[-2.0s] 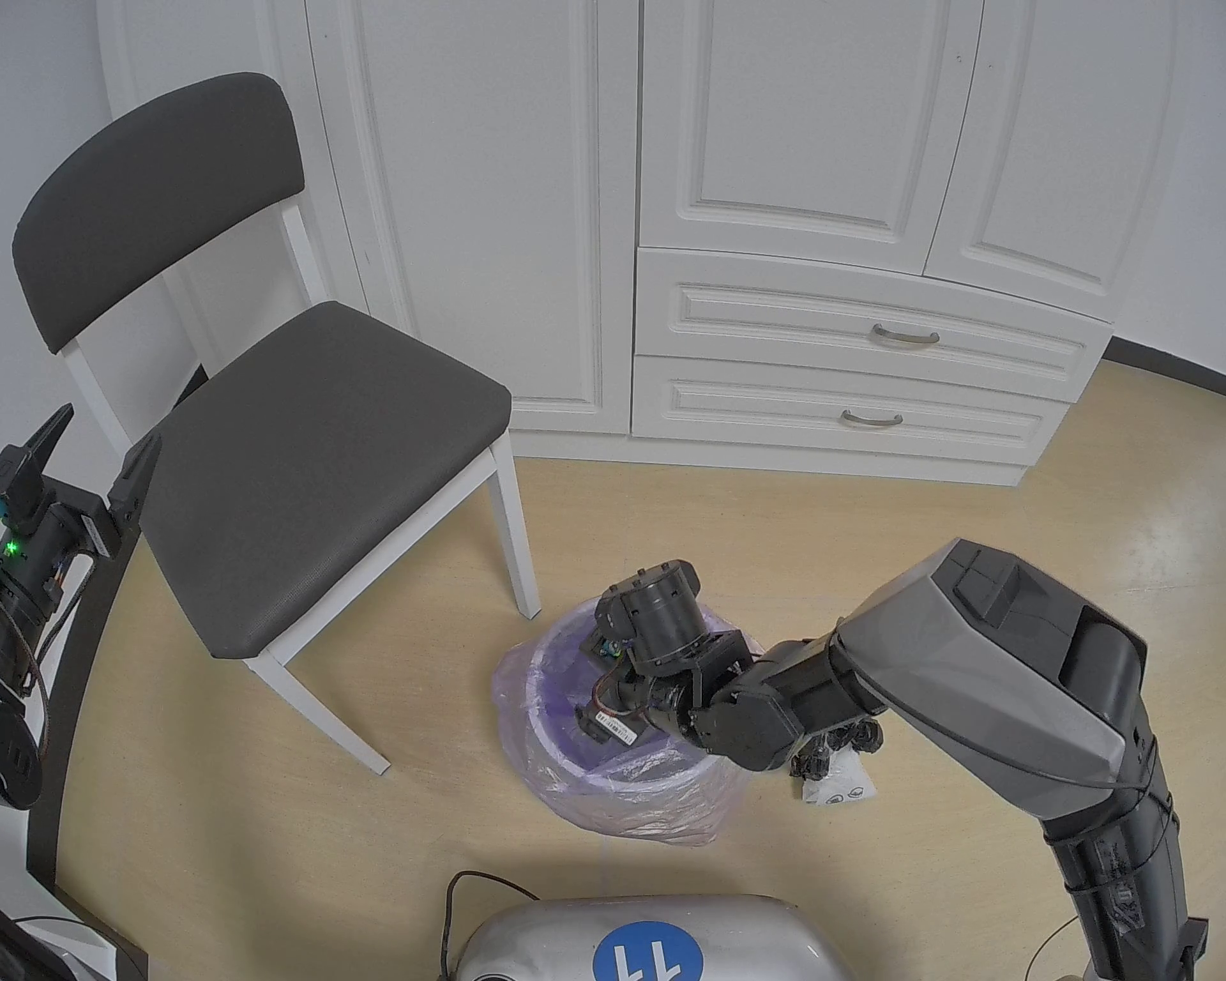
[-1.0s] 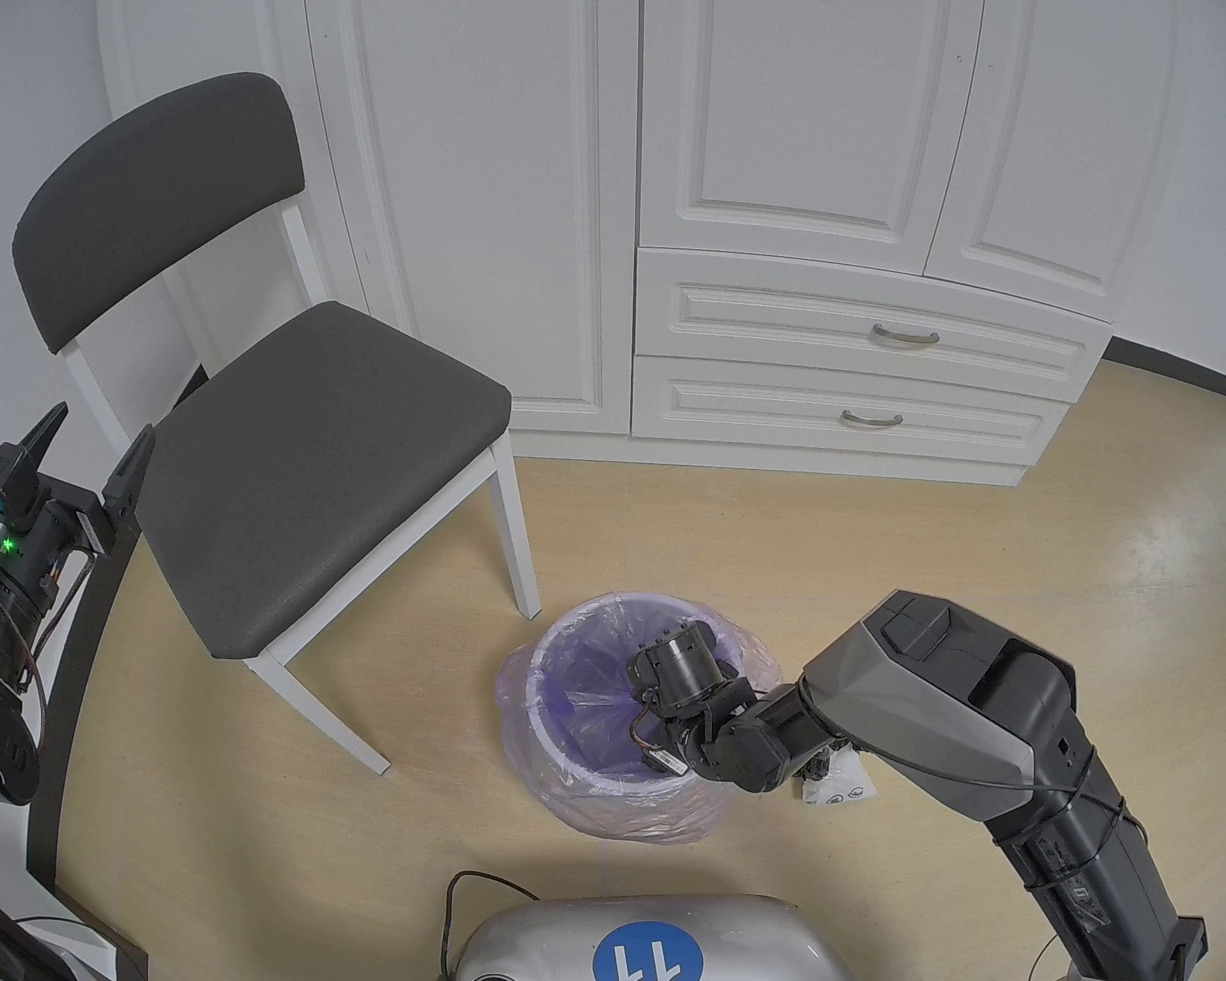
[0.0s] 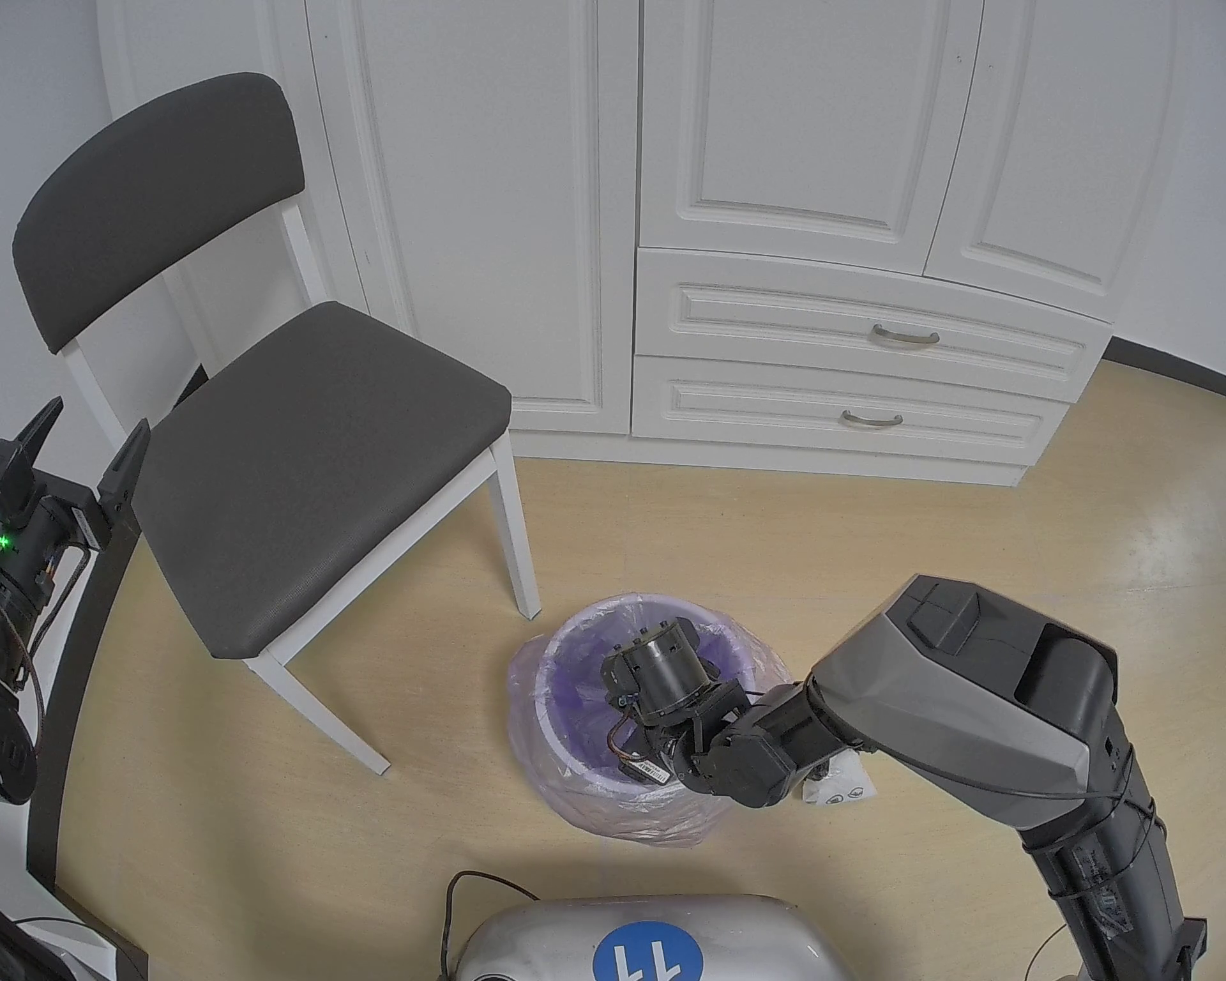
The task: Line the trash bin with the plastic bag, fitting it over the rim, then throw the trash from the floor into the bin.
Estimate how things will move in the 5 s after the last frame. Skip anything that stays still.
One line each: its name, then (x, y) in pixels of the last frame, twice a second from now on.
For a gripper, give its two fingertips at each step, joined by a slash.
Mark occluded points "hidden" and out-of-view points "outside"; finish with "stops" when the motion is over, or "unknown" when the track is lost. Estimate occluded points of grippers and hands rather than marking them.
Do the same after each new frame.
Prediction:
robot's left gripper: (57, 406)/(139, 425) (53, 405)/(134, 422) (49, 403)/(131, 419) (57, 401)/(140, 420) (73, 404)/(157, 432) (100, 441)/(198, 458) (73, 446)/(171, 465) (87, 464)/(186, 486) (100, 488)/(199, 513) (107, 496)/(207, 524) (106, 497)/(207, 525)
robot's right gripper: (632, 744)/(685, 670) (629, 790)/(677, 713) (630, 778)/(680, 701) (627, 742)/(688, 667) (653, 665)/(740, 600) (742, 639)/(822, 586) (797, 643)/(863, 598) (777, 616)/(833, 570) (779, 684)/(827, 636) (735, 699)/(782, 659) (737, 697)/(784, 657)

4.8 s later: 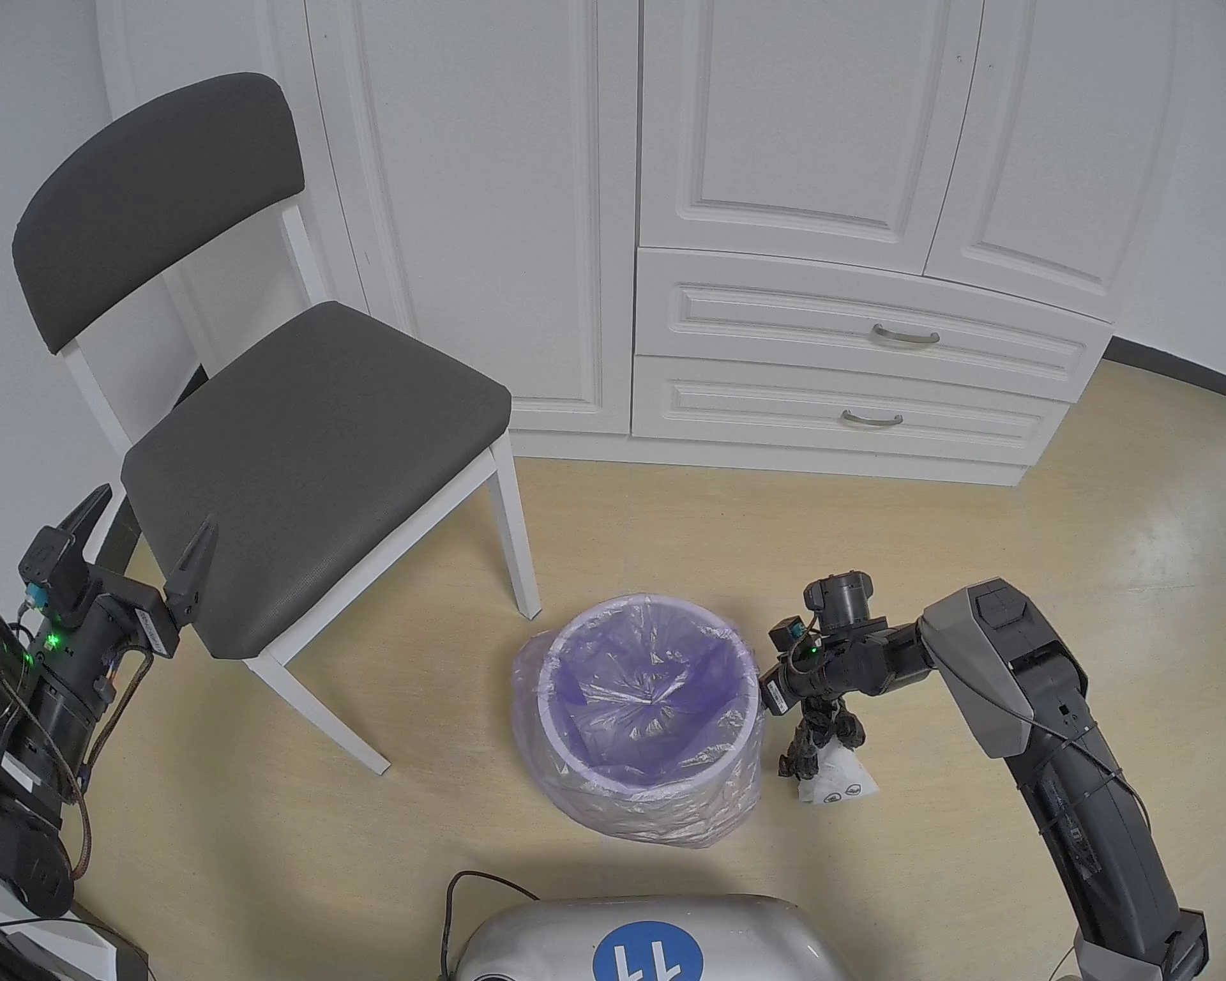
robot's left gripper: (107, 494)/(207, 521) (102, 495)/(203, 523) (98, 489)/(199, 518) (95, 489)/(196, 518) (95, 495)/(197, 524) (97, 492)/(198, 522) (117, 486)/(222, 524) (120, 496)/(224, 533) stops
robot's right gripper: (733, 700)/(780, 660) (740, 676)/(788, 636) (767, 661)/(810, 608) (779, 680)/(814, 621) (785, 697)/(816, 634) (796, 706)/(826, 640) (770, 688)/(799, 624) (742, 677)/(776, 620) (733, 673)/(772, 625) (716, 662)/(759, 619) (708, 655)/(752, 613)

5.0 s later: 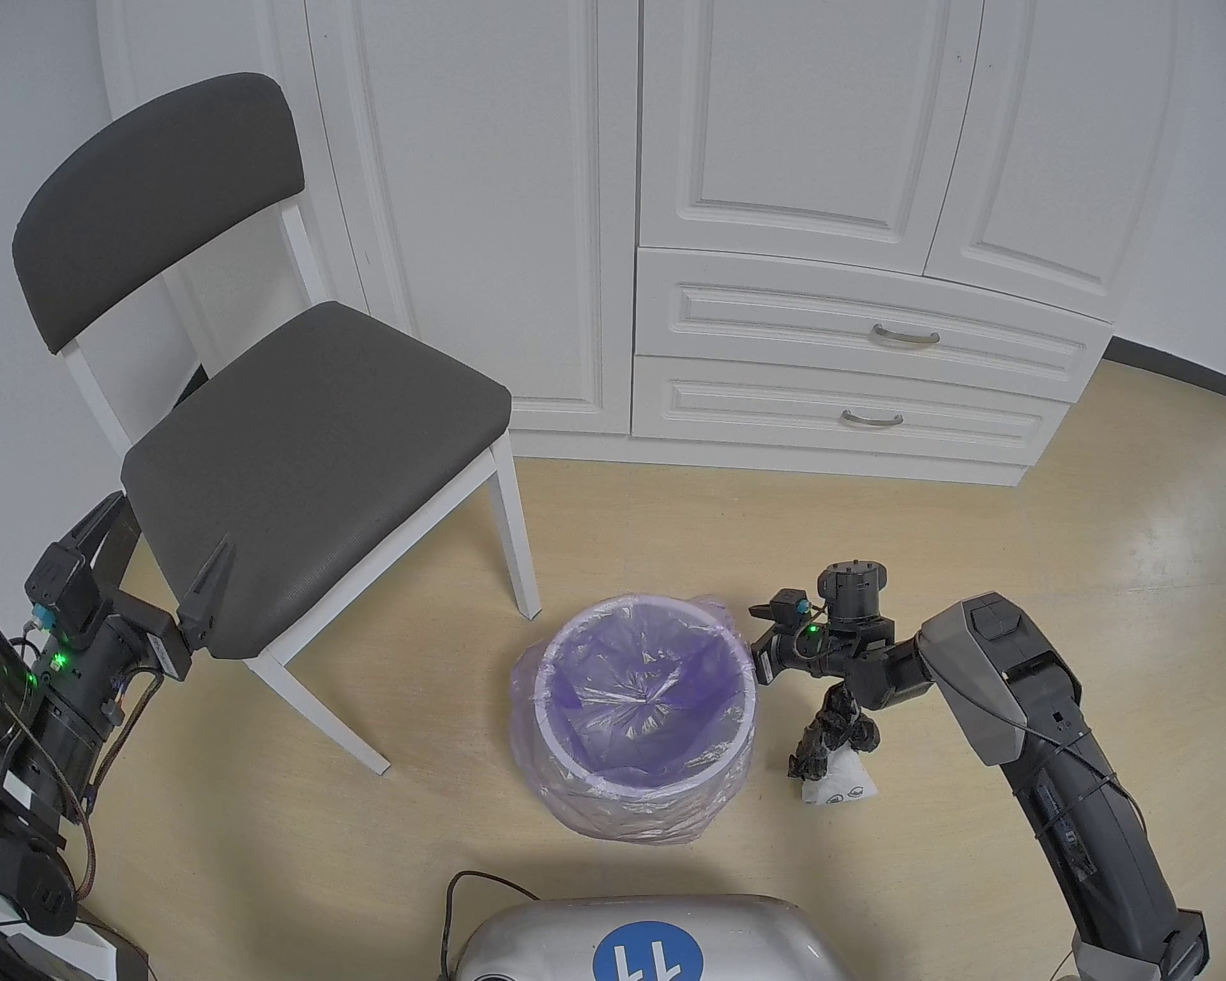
robot's left gripper: (120, 501)/(225, 540) (127, 527)/(232, 571) (157, 555)/(267, 599) (183, 577)/(295, 614) (186, 578)/(298, 609) (182, 545)/(296, 575) (182, 524)/(298, 553) (179, 507)/(297, 537) (211, 504)/(332, 540) (227, 508)/(347, 545) (233, 516)/(353, 554)
robot's right gripper: (708, 655)/(752, 613) (739, 620)/(783, 577) (759, 598)/(804, 555) (768, 587)/(818, 549) (823, 567)/(881, 532) (914, 586)/(982, 555) (966, 622)/(1040, 605) (884, 619)/(955, 622) (802, 635)/(867, 647) (797, 652)/(857, 667) (816, 668)/(878, 680)

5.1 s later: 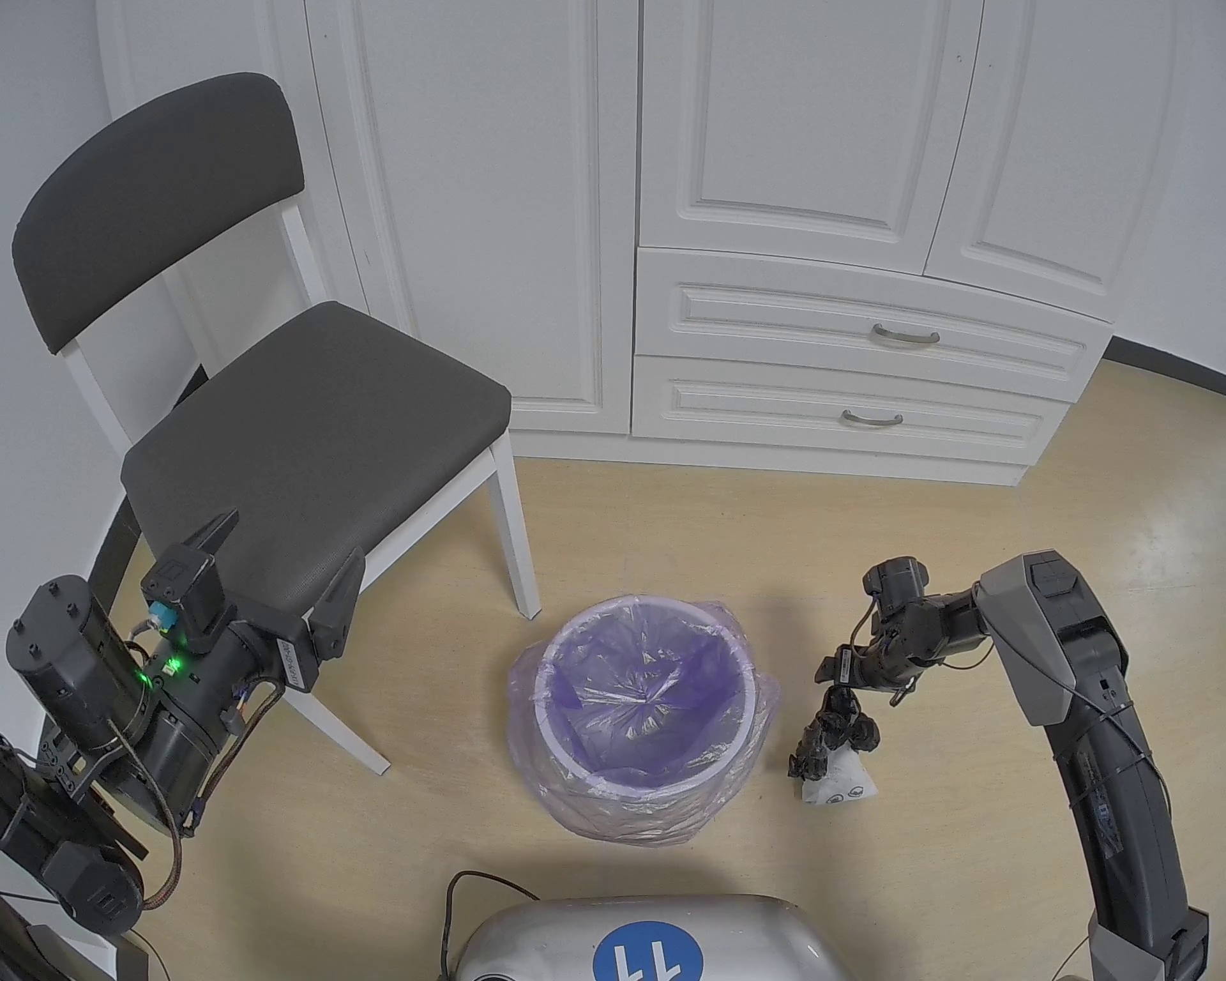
crumpled black and white trash: (835, 745) (834, 745) (833, 745) (835, 734) (851, 714) (885, 671) (906, 576) (875, 496) (722, 515) (630, 625) (634, 694)
robot's left gripper: (234, 517)/(354, 555) (239, 521)/(359, 560) (251, 532)/(369, 572) (251, 533)/(369, 573) (233, 512)/(354, 550) (176, 455)/(303, 496) (137, 427)/(265, 464) (92, 404)/(212, 424) (52, 388)/(164, 393) (40, 381)/(146, 386) (39, 383)/(144, 388)
robot's right gripper: (820, 680)/(882, 687) (806, 702)/(867, 703) (798, 716)/(859, 711) (822, 712)/(840, 711) (856, 685)/(860, 685) (891, 638)/(895, 639) (933, 543)/(937, 543) (915, 437)/(920, 437) (745, 463)/(751, 465) (661, 568)/(667, 570) (655, 638)/(661, 640)

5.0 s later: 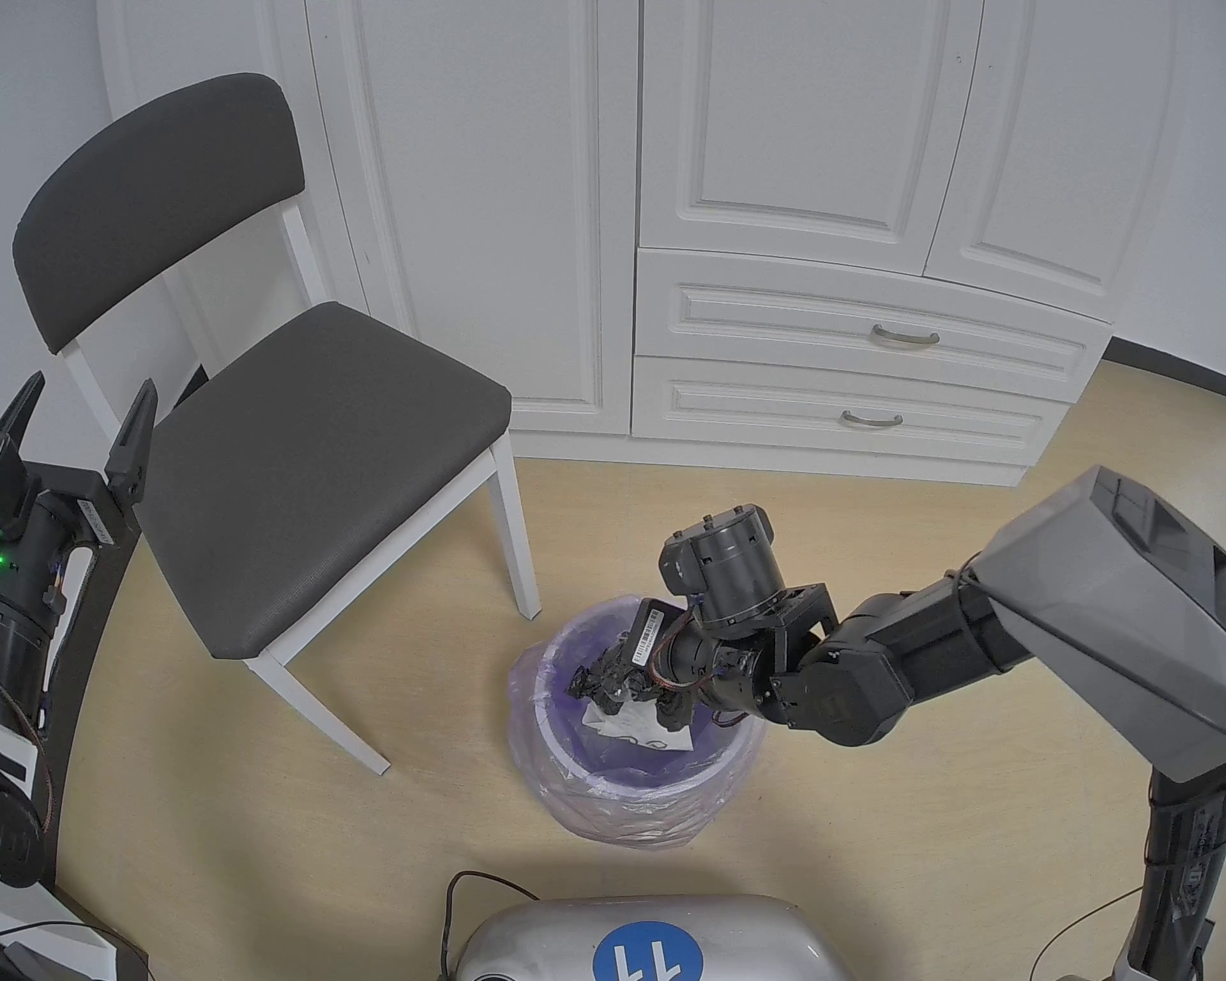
crumpled black and white trash: (634, 694) (640, 692) (651, 722) (654, 720) (657, 718) (656, 714) (642, 703) (649, 692) (669, 691) (660, 702) (645, 719)
robot's right gripper: (655, 638)/(661, 640) (655, 645)/(660, 647) (666, 687)/(671, 688) (652, 638)/(656, 640) (659, 653)/(663, 654) (661, 685)/(665, 685) (637, 667)/(642, 668) (669, 660)/(673, 660) (679, 666)/(684, 666) (661, 654)/(665, 655) (658, 658)/(663, 659)

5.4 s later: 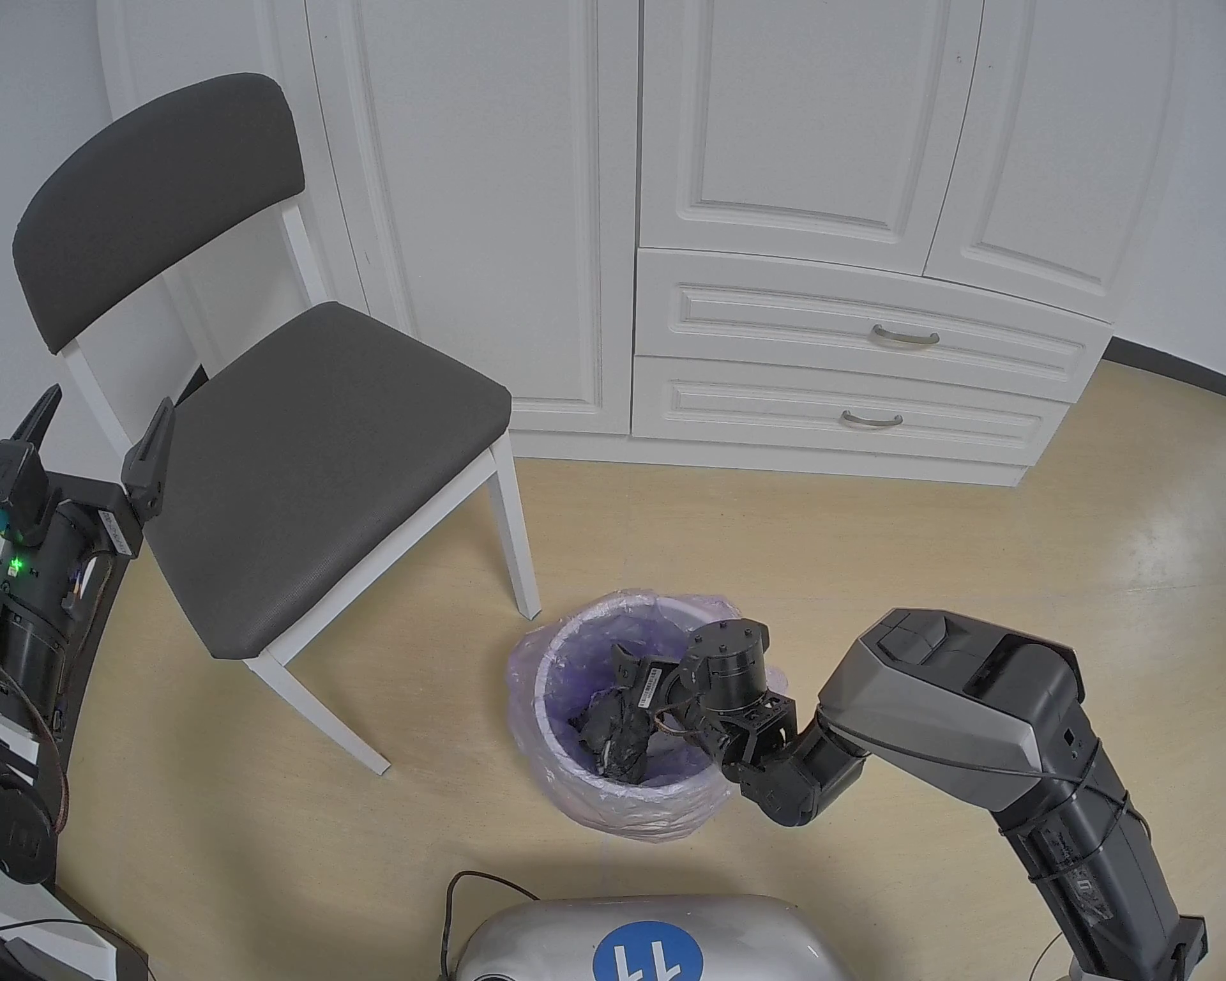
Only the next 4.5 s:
robot's left gripper: (56, 395)/(162, 406) (56, 395)/(162, 406) (68, 406)/(175, 421) (128, 443)/(240, 473) (168, 497)/(279, 535) (137, 498)/(240, 513) (62, 488)/(153, 493) outside/(33, 532) outside outside
robot's right gripper: (620, 647)/(698, 659) (623, 631)/(703, 643) (636, 643)/(724, 634) (673, 666)/(761, 628) (849, 558)/(935, 519) (1020, 455)/(1101, 465) (1171, 421)/outside outside outside outside

